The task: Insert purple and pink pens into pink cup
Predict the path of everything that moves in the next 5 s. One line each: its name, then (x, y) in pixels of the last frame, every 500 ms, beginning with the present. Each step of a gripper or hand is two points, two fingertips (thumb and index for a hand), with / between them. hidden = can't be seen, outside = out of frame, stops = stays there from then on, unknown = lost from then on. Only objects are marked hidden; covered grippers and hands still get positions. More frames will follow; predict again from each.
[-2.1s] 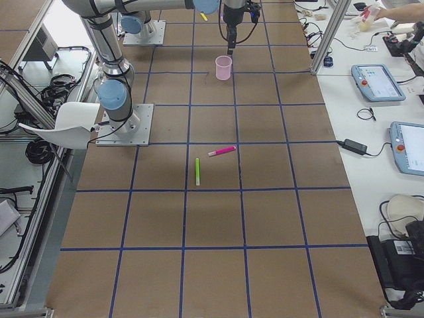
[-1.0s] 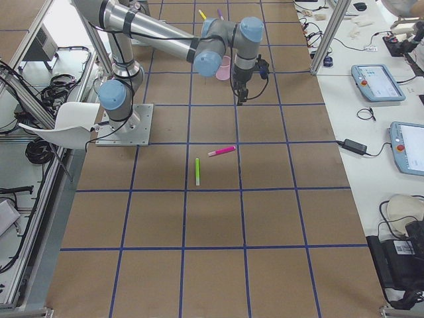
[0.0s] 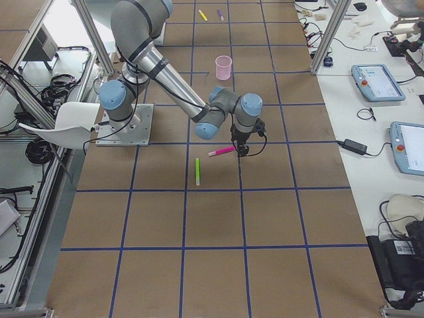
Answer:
pink pen: (222, 151) (222, 151) (223, 151) (224, 152) (235, 114) (238, 75) (231, 49) (228, 46) (228, 55) (226, 62) (225, 65)
person's hand: outside outside outside (398, 9)/(394, 15) (395, 12)/(391, 18) (394, 15)/(390, 21) (395, 15)/(391, 21) (395, 16)/(390, 22) (394, 18)/(389, 23) (393, 20)/(389, 25) (393, 23)/(389, 26)
robot's left gripper: outside outside outside outside (229, 1)/(217, 3) (228, 7)/(216, 8) (226, 11)/(215, 12) (225, 12)/(215, 13) (222, 14)/(218, 14) (221, 12)/(220, 12) (226, 2)/(225, 2)
robot's right gripper: (233, 141)/(239, 156) (231, 146)/(235, 156) (232, 149)/(234, 154) (234, 148)/(236, 151) (251, 110)/(253, 113) (250, 53)/(252, 55) (239, 28)/(241, 30) (236, 35)/(237, 37) (236, 43)/(238, 45) (236, 52)/(239, 55) (245, 43)/(252, 52)

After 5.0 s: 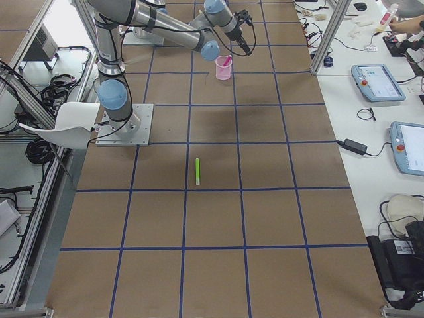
purple pen: hidden hidden hidden hidden hidden hidden hidden hidden (222, 55) (223, 67) (223, 67)
robot's left gripper: (226, 3)/(225, 3) outside outside outside (227, 8)/(228, 8) (223, 23)/(224, 23) (222, 37)/(224, 37) (223, 46)/(224, 47) (220, 48)/(226, 49) (218, 40)/(234, 42) (229, 20)/(244, 20)
robot's right gripper: (244, 43)/(251, 53) (251, 36)/(258, 47) (232, 35)/(237, 47) (232, 43)/(238, 56) (231, 45)/(237, 58) (228, 46)/(233, 59) (230, 44)/(231, 58) stops

